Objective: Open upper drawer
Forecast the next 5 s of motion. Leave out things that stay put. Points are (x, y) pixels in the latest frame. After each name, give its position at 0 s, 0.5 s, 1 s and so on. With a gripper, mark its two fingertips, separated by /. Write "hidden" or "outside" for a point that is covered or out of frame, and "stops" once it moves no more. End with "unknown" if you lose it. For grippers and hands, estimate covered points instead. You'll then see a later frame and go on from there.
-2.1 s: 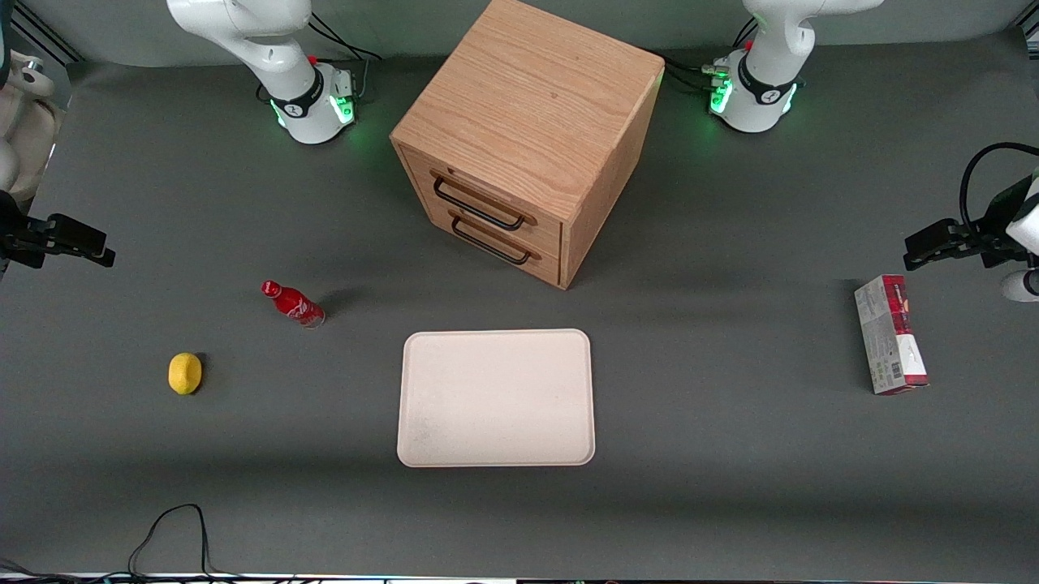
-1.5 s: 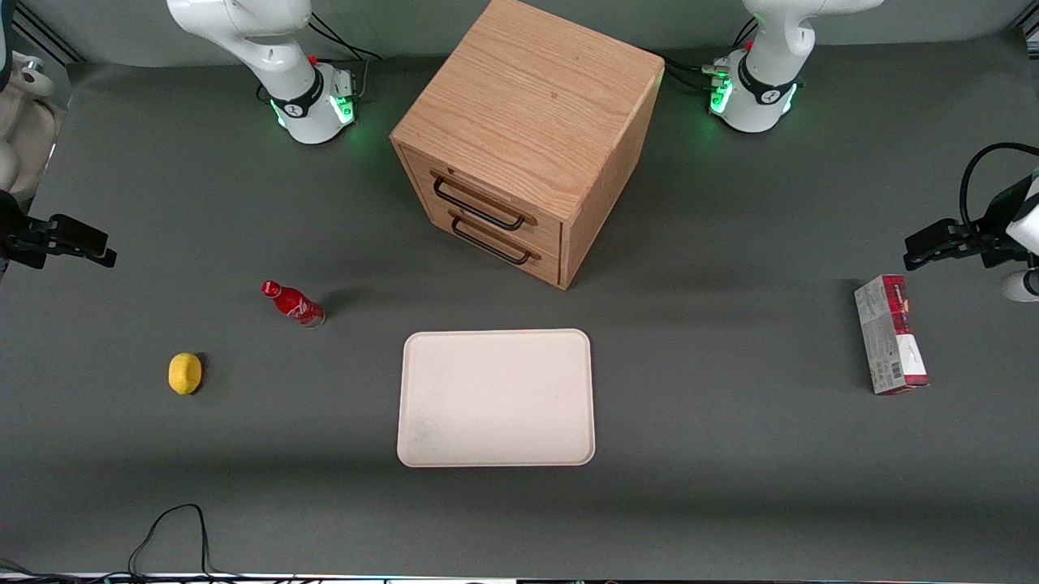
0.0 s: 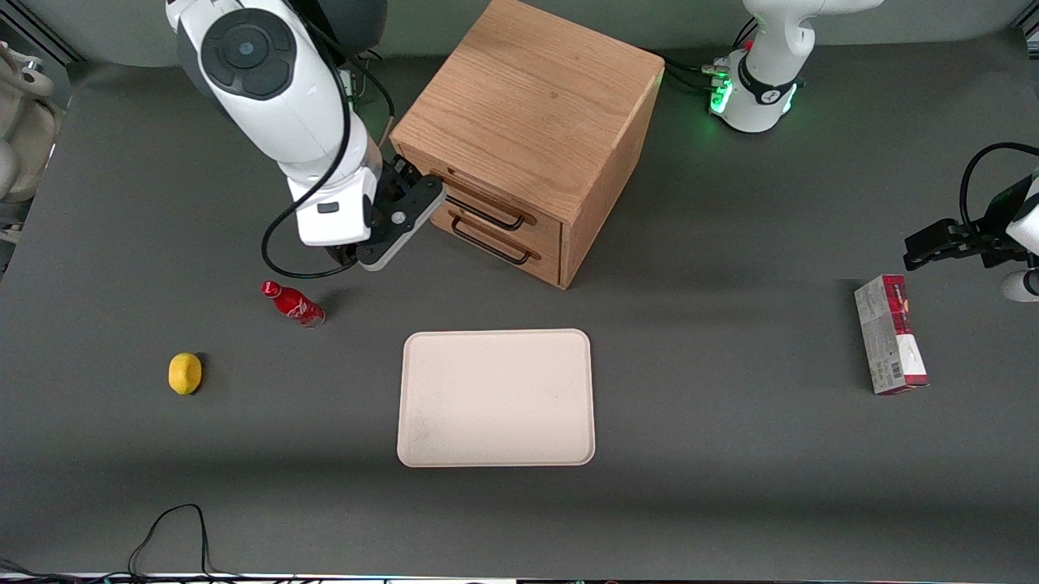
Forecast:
gripper: (372, 257)/(414, 211) (402, 264)/(435, 214) (437, 248)/(465, 198) (441, 242)/(467, 192) (441, 230)/(467, 180) (444, 246)/(469, 199) (447, 253)/(471, 208) (448, 253)/(472, 208) stops

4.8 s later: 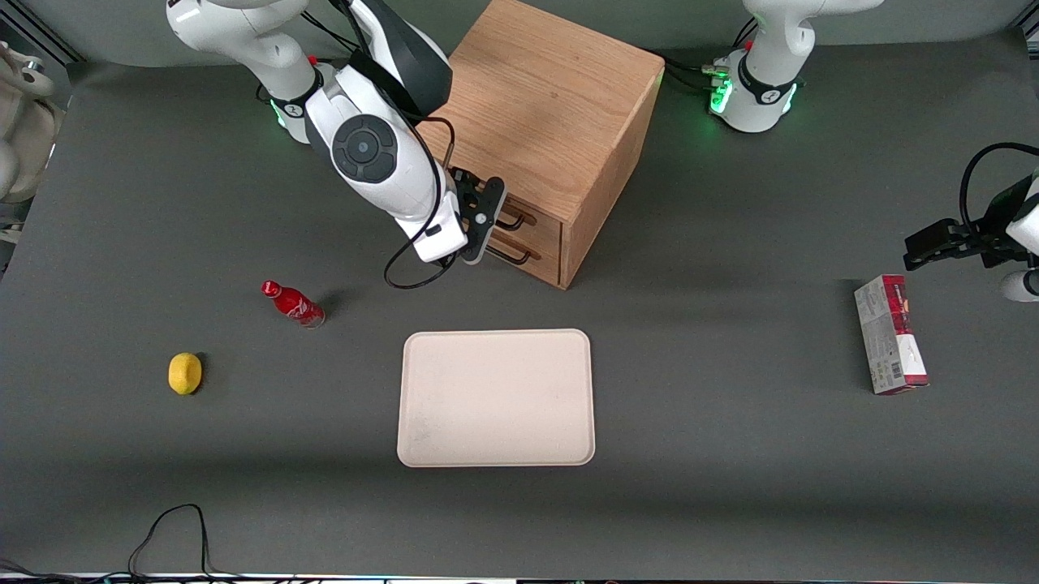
wooden upper drawer with black handle: (516, 143) (516, 143) (516, 143) (509, 154) (498, 172) (489, 187) (477, 207) (468, 222) (459, 236) (448, 252) (445, 258)
gripper: (455, 251)/(474, 204) (460, 258)/(478, 212) (461, 262)/(480, 216) (452, 278)/(475, 233) (441, 298)/(466, 254) (423, 314)/(450, 270) (403, 334)/(430, 290) (387, 351)/(414, 307) (374, 368)/(403, 324) (354, 382)/(387, 337) (349, 386)/(382, 342)

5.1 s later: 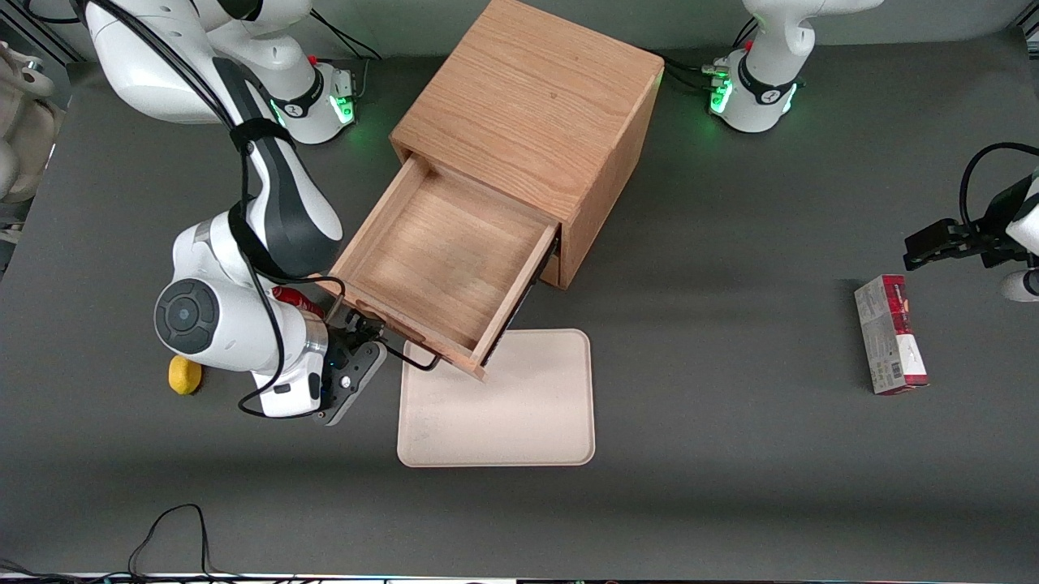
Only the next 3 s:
gripper: (349, 385)/(382, 341) (324, 390)/(361, 343) (270, 366)/(320, 322) (140, 329)/(206, 309) (69, 312)/(133, 308) (65, 281)/(127, 277) (59, 266)/(123, 263)

